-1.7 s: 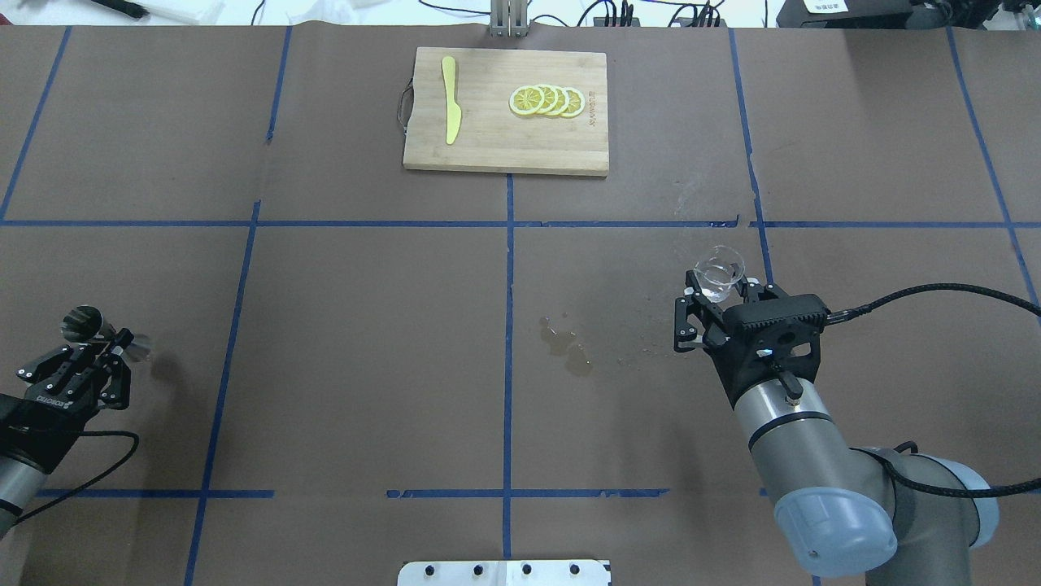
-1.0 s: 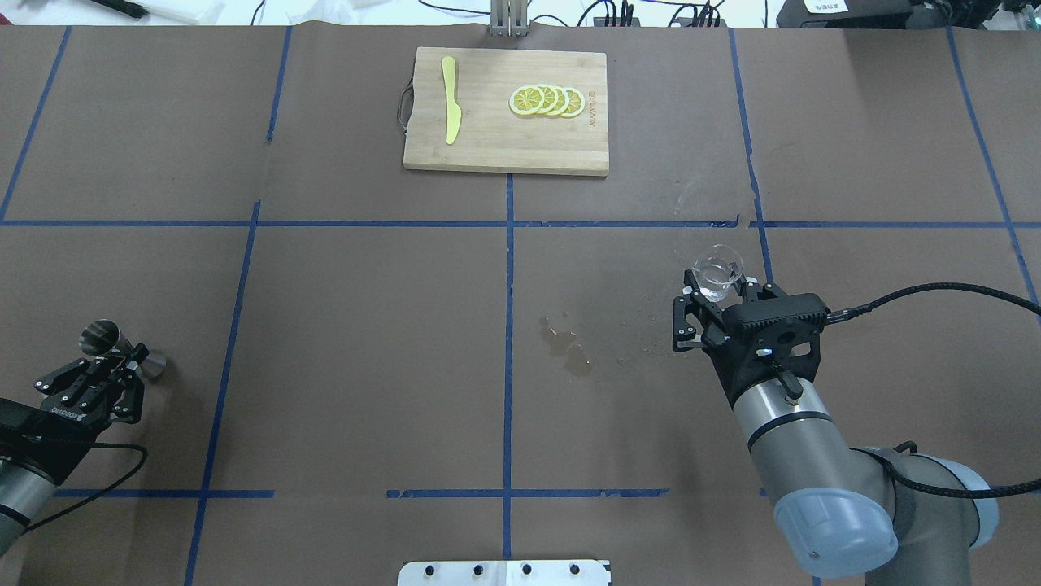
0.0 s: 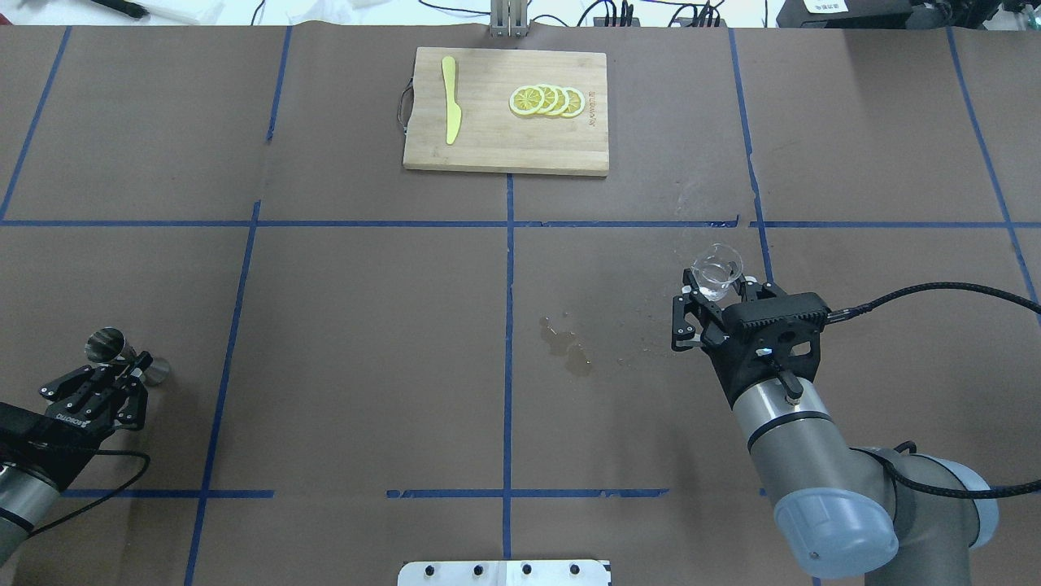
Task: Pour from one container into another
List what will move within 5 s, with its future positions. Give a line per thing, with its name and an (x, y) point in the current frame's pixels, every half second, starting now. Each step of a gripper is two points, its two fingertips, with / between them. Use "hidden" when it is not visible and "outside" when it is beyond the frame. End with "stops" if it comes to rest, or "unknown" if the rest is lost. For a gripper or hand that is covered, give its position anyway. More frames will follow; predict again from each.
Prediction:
robot's left gripper: (137, 351)/(151, 355) (119, 351)/(163, 365) (109, 351)/(166, 369) (103, 348)/(161, 365) (100, 361)/(158, 380) (79, 381)/(137, 403) (30, 384)/(88, 408) outside/(6, 379) outside outside/(8, 173) outside

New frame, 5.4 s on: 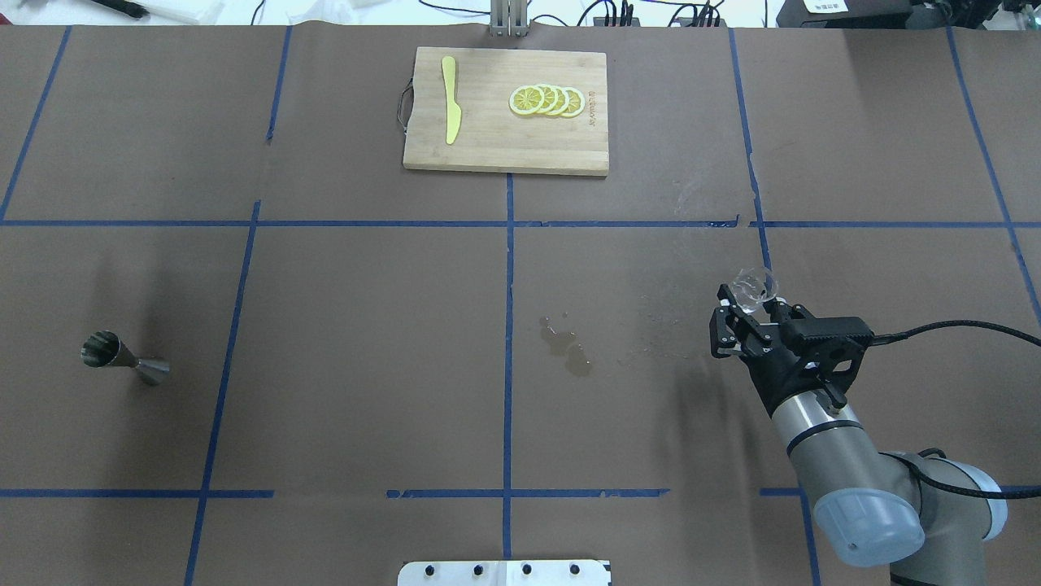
small clear glass cup: (750, 291) (778, 305) (798, 309) (805, 313) (809, 317) stops
robot's right gripper: (720, 287)/(754, 286) (749, 300)/(783, 299) (772, 305)/(805, 305) (775, 307)/(807, 308) (780, 314)/(811, 314) (777, 318)/(811, 319) (766, 323)/(823, 324) (786, 329)/(845, 330) (820, 326)/(884, 324) (867, 271)/(937, 265) (958, 203)/(1029, 192)

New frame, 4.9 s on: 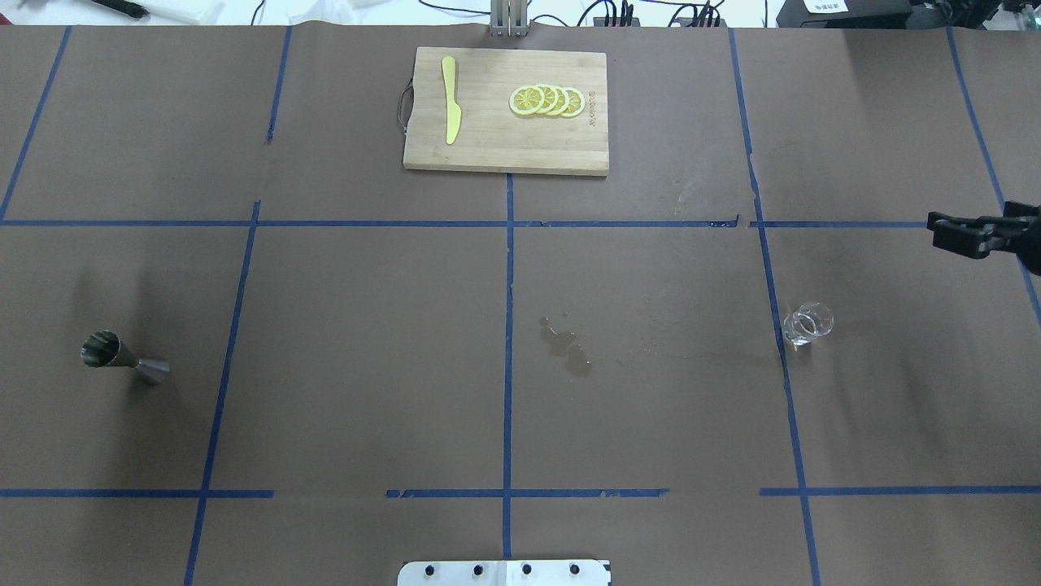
robot's right gripper: (930, 221)/(1001, 212) outside outside outside outside outside outside outside outside stops

